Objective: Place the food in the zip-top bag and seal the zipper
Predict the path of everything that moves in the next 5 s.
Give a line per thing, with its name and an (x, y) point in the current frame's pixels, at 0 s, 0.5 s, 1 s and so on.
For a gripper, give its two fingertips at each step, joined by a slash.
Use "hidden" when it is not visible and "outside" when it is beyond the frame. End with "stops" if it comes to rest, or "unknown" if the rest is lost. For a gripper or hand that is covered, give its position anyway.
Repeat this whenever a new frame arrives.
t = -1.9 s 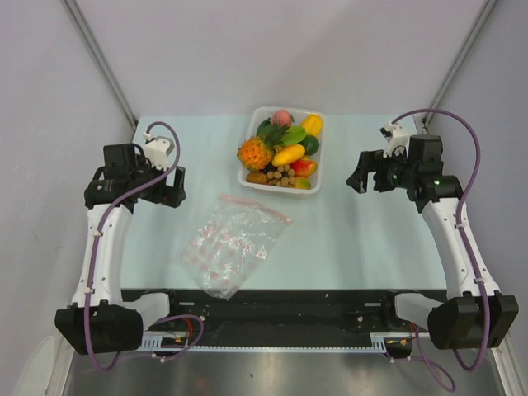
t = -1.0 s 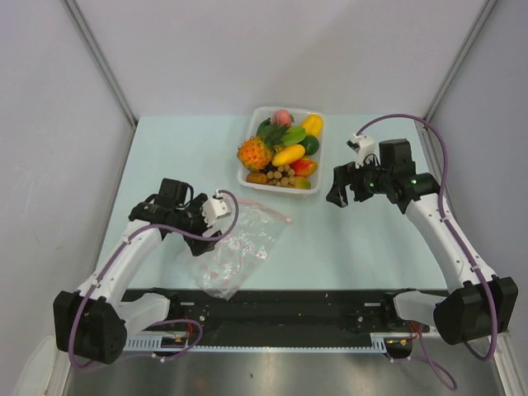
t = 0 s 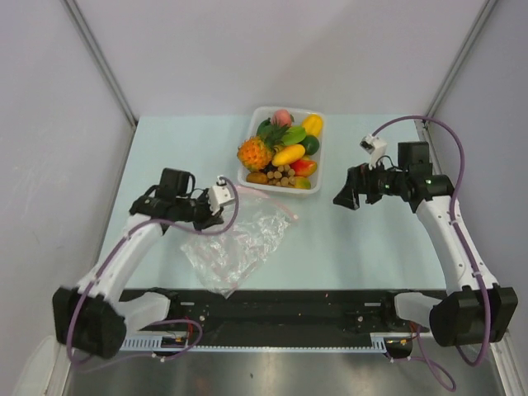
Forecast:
clear zip-top bag: (239, 237) (252, 233) (260, 223) (261, 220) (260, 219) (320, 203) (409, 198) (382, 220) (366, 213) (358, 210) (365, 209)
robot's left gripper: (223, 222)/(223, 222) (240, 227)/(240, 227) (244, 213)/(244, 213) (244, 210)/(244, 210) (245, 208)/(245, 208) (256, 182)/(266, 214) (287, 167)/(301, 193) (324, 182)/(341, 197) (329, 196)/(329, 196) (306, 197)/(306, 197) (290, 167)/(309, 186)
robot's right gripper: (334, 201)/(352, 191) (327, 198)/(336, 187) (309, 234)/(314, 222) (298, 230)/(302, 220) (294, 237)/(295, 235) (346, 218)/(346, 218) (404, 201)/(404, 201) (357, 200)/(357, 200) (353, 203)/(353, 203) (373, 204)/(373, 204) (359, 199)/(359, 199)

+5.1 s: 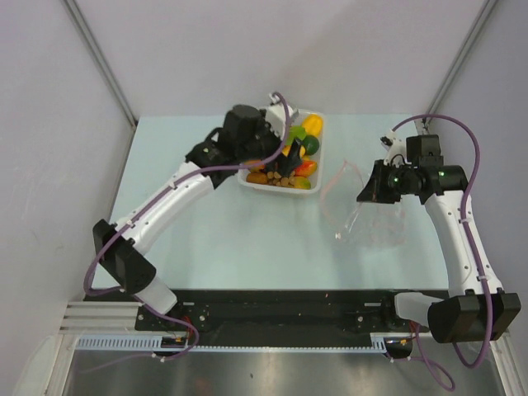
clear zip-top bag: (366, 209) (368, 207) (371, 206) (367, 205) (333, 195) (325, 196) (325, 198) (329, 201) (329, 202) (329, 207) (332, 209)
toy pineapple: (260, 148) (260, 148) (260, 149) (260, 149) (252, 134) (294, 132) (336, 162) (333, 182) (315, 173) (318, 172) (332, 215)
robot's left gripper: (280, 143)/(302, 162) (262, 109)/(283, 127) (264, 128)/(282, 144) (272, 136)/(275, 139) (263, 112)/(268, 116) (293, 108)/(298, 113) (341, 145)/(344, 149) (338, 158)/(341, 159) (312, 149)/(318, 151) (319, 152)/(326, 155) (295, 154)/(322, 175)
robot's right gripper: (359, 198)/(359, 198) (359, 197)/(359, 197) (358, 196)/(358, 196) (352, 196)/(352, 196) (338, 190)/(338, 190) (334, 196)/(334, 196) (333, 194)/(333, 194) (336, 193)/(336, 193) (337, 193)/(337, 193) (337, 173)/(337, 173) (340, 174)/(340, 174)

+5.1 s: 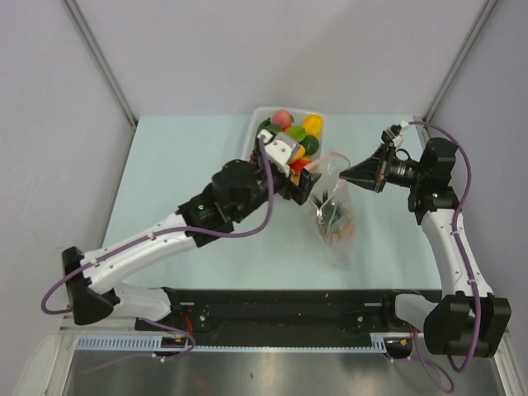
clear zip-top bag: (332, 210) (338, 195) (344, 197) (340, 195) (338, 193) (336, 192) (336, 193) (336, 193) (340, 190) stops
toy pineapple: (334, 220) (337, 208) (341, 203) (339, 203) (338, 203) (339, 203) (339, 204) (340, 206) stops
long yellow-orange mango: (288, 155) (288, 155) (288, 155) (287, 156) (300, 133) (312, 134) (327, 167) (328, 181) (330, 189) (332, 187) (335, 184)
robot's left gripper: (293, 152)/(319, 173) (268, 126)/(292, 145) (289, 137)/(304, 155) (285, 151)/(292, 161) (288, 136)/(292, 141) (327, 112)/(334, 117) (336, 166)/(344, 167) (317, 173)/(338, 180) (270, 100)/(297, 116) (288, 130)/(303, 151) (292, 125)/(304, 148)
robot's right gripper: (340, 174)/(340, 174) (358, 172)/(358, 172) (367, 183)/(367, 183) (356, 184)/(356, 184) (351, 179)/(351, 179) (340, 176)/(340, 176) (348, 181)/(348, 181) (349, 179)/(349, 179) (357, 168)/(357, 168) (356, 174)/(356, 174) (356, 175)/(356, 175)

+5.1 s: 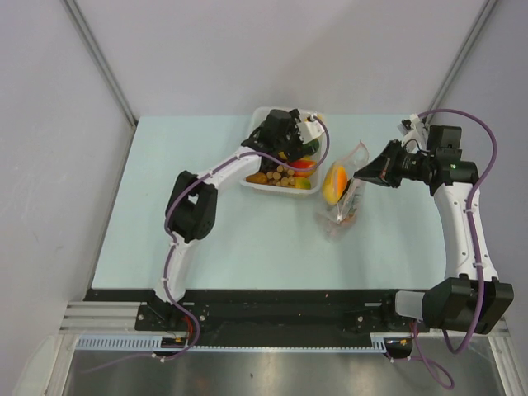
clear zip-top bag: (342, 191) (342, 191) (338, 191) (337, 191) (336, 191) (336, 194) (338, 198) (340, 201) stops
long yellow-orange mango: (335, 184) (335, 184) (329, 186) (327, 186) (326, 187) (323, 194) (325, 200) (327, 208) stops
green starfruit: hidden hidden hidden (334, 139) (340, 178) (330, 192) (329, 214) (328, 217) stops
robot's left gripper: (292, 126)/(303, 150) (294, 132)/(299, 143) (292, 102)/(300, 113) (328, 133)/(338, 140) (335, 174)/(346, 178) (321, 187)/(334, 196) (303, 171)/(323, 192) (267, 124)/(290, 141) (262, 121)/(280, 139) (264, 126)/(280, 140) (263, 125)/(277, 136)

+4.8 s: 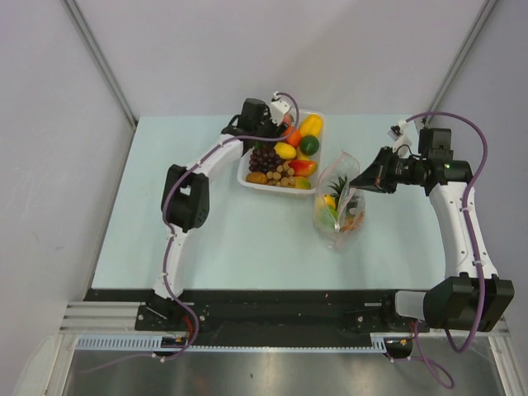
round green-yellow mango: hidden (309, 115) (325, 148) (328, 183) (329, 198) stops
tan longan bunch: (281, 176) (281, 176) (281, 176) (281, 176) (281, 176) (282, 175) (287, 167) (304, 130) (329, 171) (335, 194) (341, 173)
robot's left gripper: (265, 128)/(278, 139) (275, 101)/(290, 115) (333, 163)/(341, 182) (329, 158)/(344, 182) (273, 142)/(288, 162) (276, 165)/(288, 178) (286, 165)/(286, 165) (304, 113)/(304, 113) (337, 158)/(337, 158) (334, 184)/(334, 184) (342, 165)/(342, 165)

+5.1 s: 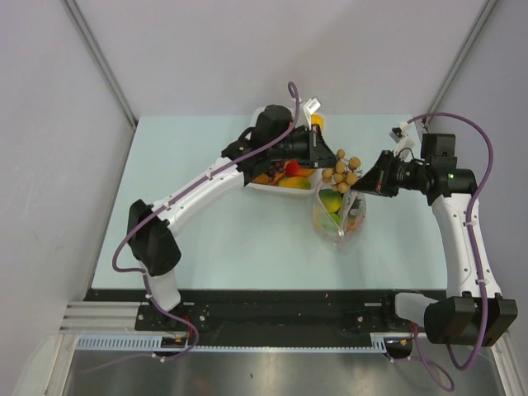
clear zip-top bag: (339, 205) (339, 206) (343, 208) (346, 210) (348, 211) (346, 215) (341, 223) (342, 225) (340, 223) (332, 225) (337, 220)
toy pineapple: (349, 210) (349, 212) (354, 215) (358, 218) (360, 219) (356, 221) (347, 224) (343, 224) (342, 222) (331, 222) (340, 216)
long yellow-orange mango: (324, 212) (324, 214) (328, 216) hidden hidden hidden (338, 257) (340, 258) (342, 257) (314, 259) (317, 255)
green starfruit: (328, 221) (328, 221) (331, 223) (336, 226) (338, 229) (338, 234) (339, 248) (344, 250) (349, 249) (326, 253) (327, 249)
round green-yellow mango: (330, 200) (328, 200) (332, 208) (336, 213) (338, 216) (342, 222) (351, 238) (356, 241) (354, 242) (328, 245) (329, 239)
tan longan bunch: (342, 171) (343, 178) (335, 194) (333, 194) (332, 195) (333, 204) (337, 222) (338, 232) (338, 234) (327, 237) (331, 233)
robot's left gripper: (341, 164)/(341, 164) (337, 174)/(338, 174) (316, 174)/(329, 189) (292, 155)/(311, 171) (300, 181)/(314, 191) (313, 192)/(313, 192) (323, 176)/(323, 176) (309, 197)/(319, 211) (315, 207)/(320, 214) (326, 198)/(327, 198) (271, 130)/(290, 147)
robot's right gripper: (352, 187)/(352, 187) (353, 185)/(353, 185) (357, 180)/(357, 180) (356, 180)/(356, 180) (356, 181)/(356, 181) (355, 184)/(355, 184) (364, 192)/(364, 192) (357, 213)/(357, 213) (358, 205)/(358, 205) (366, 203)/(366, 203) (369, 197)/(369, 197)

